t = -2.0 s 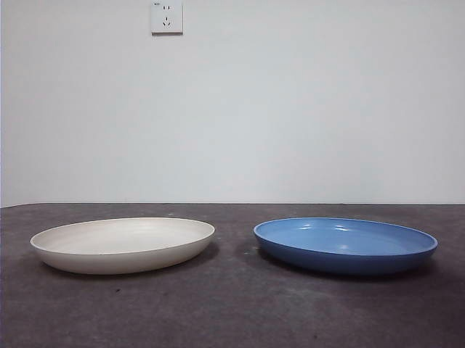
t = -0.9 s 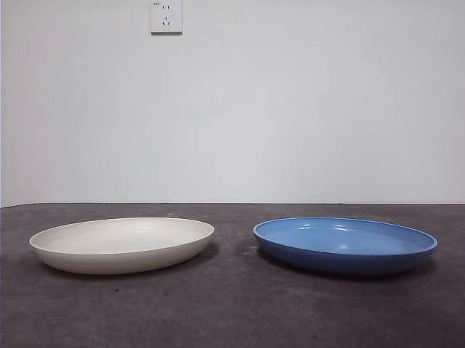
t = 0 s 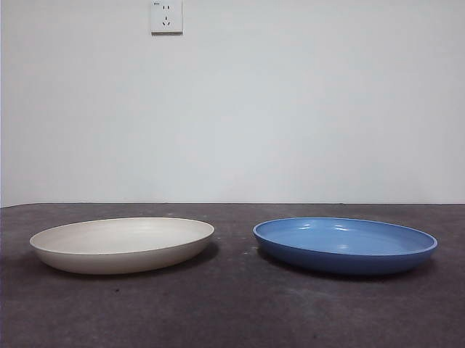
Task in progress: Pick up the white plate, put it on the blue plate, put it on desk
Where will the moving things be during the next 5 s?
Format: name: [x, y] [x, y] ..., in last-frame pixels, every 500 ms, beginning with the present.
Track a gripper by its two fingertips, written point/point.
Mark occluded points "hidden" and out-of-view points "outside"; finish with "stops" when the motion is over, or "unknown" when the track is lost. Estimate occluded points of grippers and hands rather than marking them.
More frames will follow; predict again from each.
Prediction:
white plate: [122, 245] [122, 245] [122, 245] [122, 245] [122, 245] [122, 245] [122, 245] [122, 245] [122, 245] [124, 246] [125, 234]
left gripper: outside outside outside [0, 116]/[50, 89] [8, 149]/[68, 126] [22, 195]/[82, 180] [32, 232]/[89, 220] [37, 238]/[85, 233] [41, 239]/[66, 240] [46, 239]/[56, 241] [52, 211]/[60, 214]

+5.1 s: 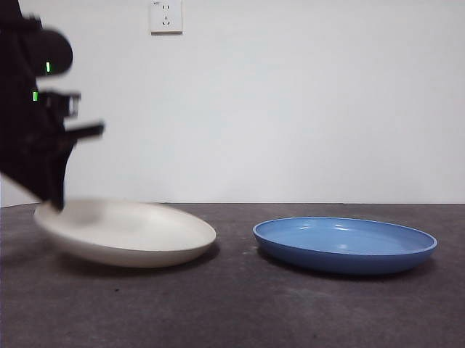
white plate: [125, 233] [189, 148] [272, 167] [331, 201] [342, 230] stops
left gripper: [52, 207]/[60, 210] [117, 136]/[124, 136] [191, 157]/[198, 156] [244, 189]/[251, 189] [250, 218]/[270, 213] [237, 211]/[284, 196] [219, 134]/[266, 113] [162, 41]/[203, 9] [104, 46]/[131, 0] [106, 19]/[127, 0] [106, 19]/[127, 0]

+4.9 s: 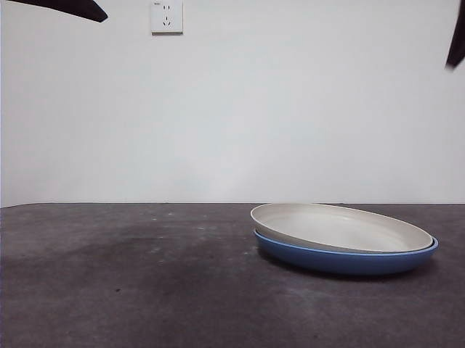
white plate: [341, 232] [341, 232] [341, 232] [342, 232] [345, 235] [335, 213] [299, 157] [246, 164] [230, 208] [227, 225] [225, 233]
blue plate: [345, 246] [345, 246] [345, 246] [345, 246] [348, 250] [340, 228] [301, 171] [249, 179] [233, 223] [230, 239] [229, 247]
right gripper: [448, 68]/[464, 88] [407, 164]/[463, 182] [399, 220]/[447, 234] [409, 242]/[438, 251] [415, 243]/[428, 246] [406, 215]/[416, 217] [368, 164]/[376, 165] [317, 171]/[325, 173] [299, 208]/[314, 213] [289, 219]/[318, 231] [290, 170]/[326, 186]

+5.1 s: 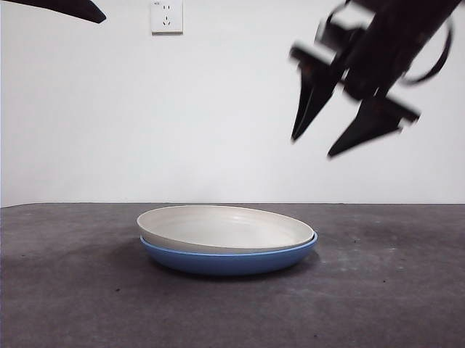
right gripper: [293, 141]/[329, 157] [348, 41]/[384, 62] [396, 0]/[430, 21] outside outside outside outside outside outside outside outside

